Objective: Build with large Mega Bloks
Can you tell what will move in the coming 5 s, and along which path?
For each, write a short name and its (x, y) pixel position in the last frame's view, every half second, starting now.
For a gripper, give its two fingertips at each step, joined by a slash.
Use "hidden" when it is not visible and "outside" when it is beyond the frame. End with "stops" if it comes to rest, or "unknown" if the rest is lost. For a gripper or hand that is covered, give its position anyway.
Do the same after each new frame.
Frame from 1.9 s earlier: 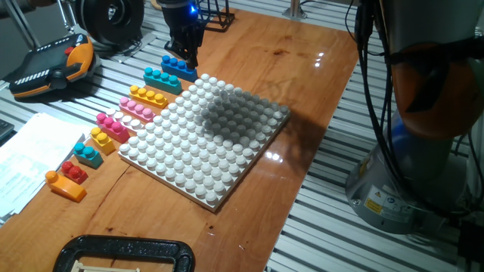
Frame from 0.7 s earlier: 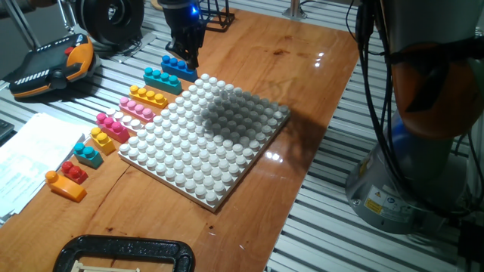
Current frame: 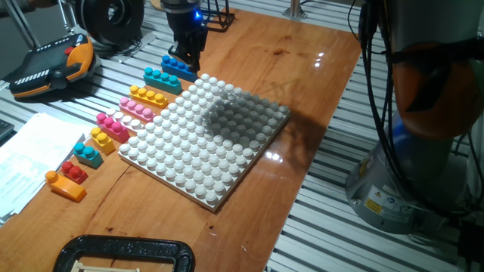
gripper: (196, 69)/(198, 67) (197, 69)/(199, 67) (198, 71)/(200, 70) (200, 75)/(202, 73) (202, 76)/(204, 74) stops

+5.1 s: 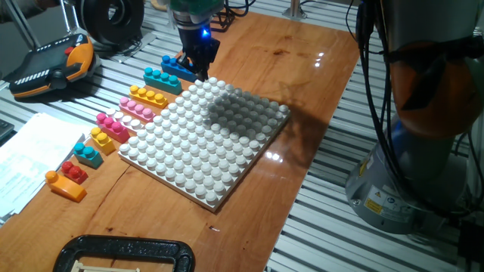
gripper: (203, 78)/(206, 76) (203, 78)/(206, 76) (199, 77)/(204, 74) (190, 73)/(197, 67) (186, 69)/(192, 63) (184, 68)/(191, 63) (184, 67)/(191, 63) (183, 64)/(189, 59) (177, 57)/(184, 51) (174, 56)/(179, 50) (171, 58)/(179, 51)

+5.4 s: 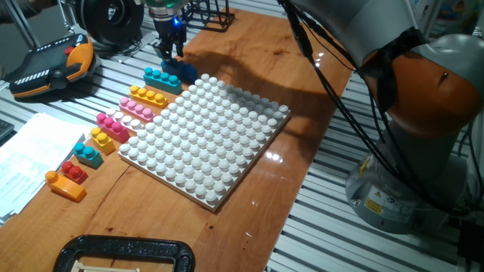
blue four-stud block: (179, 69) (179, 69) (179, 70) (183, 68) (188, 65) (193, 63) (196, 65) (195, 65) (200, 68) (204, 72) (209, 79)
gripper: (171, 62)/(179, 54) (173, 65)/(181, 57) (175, 64)/(179, 60) (175, 59)/(179, 55) (179, 54)/(184, 50) (188, 56)/(193, 52) (192, 58)/(197, 54) (191, 58)/(196, 54) (193, 59)/(198, 54) (201, 65)/(207, 61) (206, 70)/(211, 66)

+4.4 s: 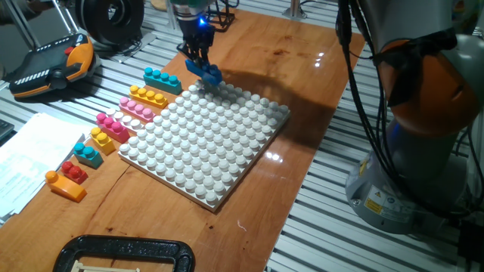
blue four-stud block: (203, 71) (208, 77) (211, 80) (212, 81) (214, 83) (217, 85) (219, 87) stops
gripper: (200, 63)/(205, 59) (205, 70)/(210, 65) (208, 72)/(214, 68) (209, 74)/(215, 70) (209, 74)/(215, 70) (214, 77)/(219, 73) (216, 79)/(221, 74) (216, 81)/(221, 76) (217, 83)/(222, 79) stops

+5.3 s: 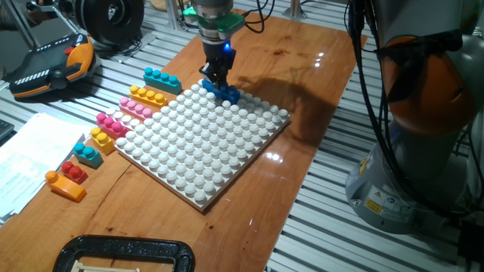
gripper: (216, 87)/(221, 83) (216, 87)/(221, 83) (214, 87)/(223, 80) (210, 79)/(221, 70) (199, 74)/(210, 65) (189, 74)/(197, 67) (192, 72)/(198, 67) (192, 72)/(198, 67) (192, 71)/(194, 69) (177, 70)/(183, 64) (170, 71)/(176, 66)

